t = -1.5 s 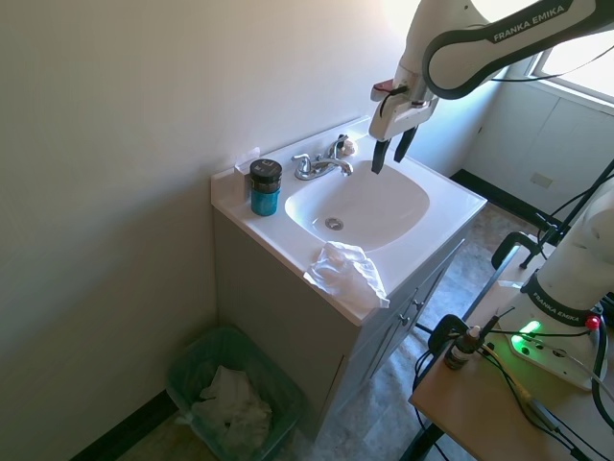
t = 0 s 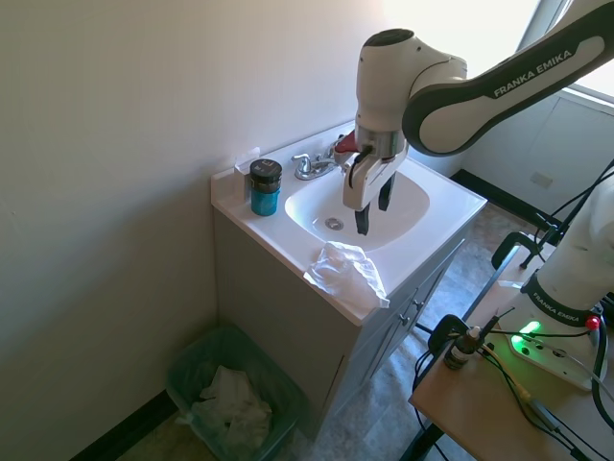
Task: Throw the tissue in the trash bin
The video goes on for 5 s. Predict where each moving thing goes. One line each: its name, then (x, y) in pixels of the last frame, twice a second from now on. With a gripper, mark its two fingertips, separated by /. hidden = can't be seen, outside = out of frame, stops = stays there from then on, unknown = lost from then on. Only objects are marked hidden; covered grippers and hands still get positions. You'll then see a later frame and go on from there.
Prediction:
white tissue: (346, 274) (346, 274) (346, 274) (346, 276) (340, 277) (317, 273) (289, 281) (249, 324) (238, 335) (246, 359) (249, 389)
gripper: (381, 211)/(362, 233) (368, 241)/(350, 266) (366, 250)/(348, 275) (364, 257)/(349, 278) (359, 261)/(350, 272) (349, 251)/(348, 253) (303, 258)/(303, 258) (260, 305)/(260, 305) (250, 318)/(250, 318) (258, 314)/(252, 322) (262, 288)/(245, 310)

